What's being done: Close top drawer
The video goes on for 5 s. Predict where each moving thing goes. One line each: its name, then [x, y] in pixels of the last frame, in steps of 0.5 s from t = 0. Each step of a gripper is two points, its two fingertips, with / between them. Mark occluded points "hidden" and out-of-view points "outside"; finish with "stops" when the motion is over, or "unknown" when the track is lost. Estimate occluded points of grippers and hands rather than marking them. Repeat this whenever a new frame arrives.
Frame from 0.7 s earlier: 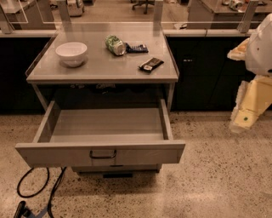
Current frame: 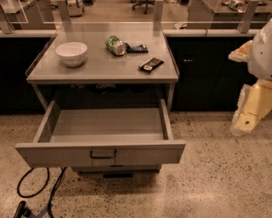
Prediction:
gray drawer with black handle: [105, 127] [105, 127] [105, 127] [105, 127] [105, 127] [105, 127] [105, 127] [105, 127] [105, 126] [106, 121] [106, 115]
robot gripper: [229, 57]/[236, 134] [212, 98]/[216, 166] [195, 139]/[196, 197] [182, 168]/[180, 216] [176, 176]/[172, 216] [169, 183]/[164, 216] [165, 180]/[157, 216] [160, 171]/[150, 216] [149, 162]/[140, 210] [138, 152]/[130, 198] [134, 145]/[125, 189]

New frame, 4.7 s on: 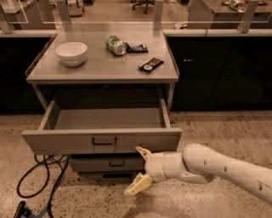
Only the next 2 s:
gray drawer with black handle: [106, 117] [107, 113] [107, 109] [108, 103] [109, 92]
robot gripper: [136, 148]/[126, 194] [133, 144]/[124, 186] [130, 140]/[122, 179] [129, 131]/[121, 166] [133, 112]/[122, 142]

